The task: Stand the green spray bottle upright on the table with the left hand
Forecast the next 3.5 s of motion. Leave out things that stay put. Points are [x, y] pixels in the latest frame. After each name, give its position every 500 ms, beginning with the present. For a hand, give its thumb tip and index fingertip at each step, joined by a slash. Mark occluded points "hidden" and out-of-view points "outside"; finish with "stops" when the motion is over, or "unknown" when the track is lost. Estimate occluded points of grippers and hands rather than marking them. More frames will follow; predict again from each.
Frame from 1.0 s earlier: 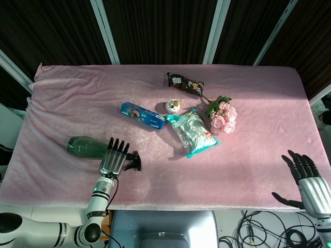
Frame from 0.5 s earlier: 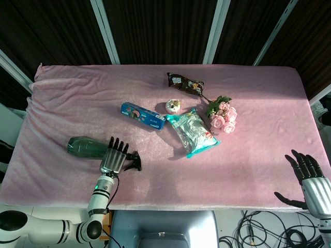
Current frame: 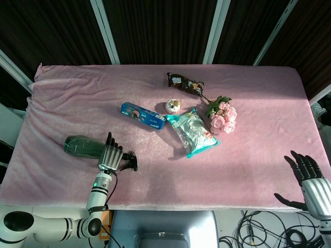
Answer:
green spray bottle: [97, 150] [102, 147] [104, 141] [102, 143] [105, 145] [106, 144] stops
left robot hand: [119, 160]/[122, 147] [114, 158]/[119, 138] [102, 139]/[102, 127] [98, 144]/[99, 130] [102, 146]/[103, 132] [104, 147]/[100, 125] [95, 151]/[86, 126] [82, 158]/[72, 128]
right robot hand: [274, 194]/[284, 156] [273, 194]/[282, 156] [267, 194]/[275, 157] [266, 194]/[273, 157] [266, 194]/[273, 157] [266, 194]/[273, 157] [267, 194]/[275, 157] [268, 194]/[277, 157]

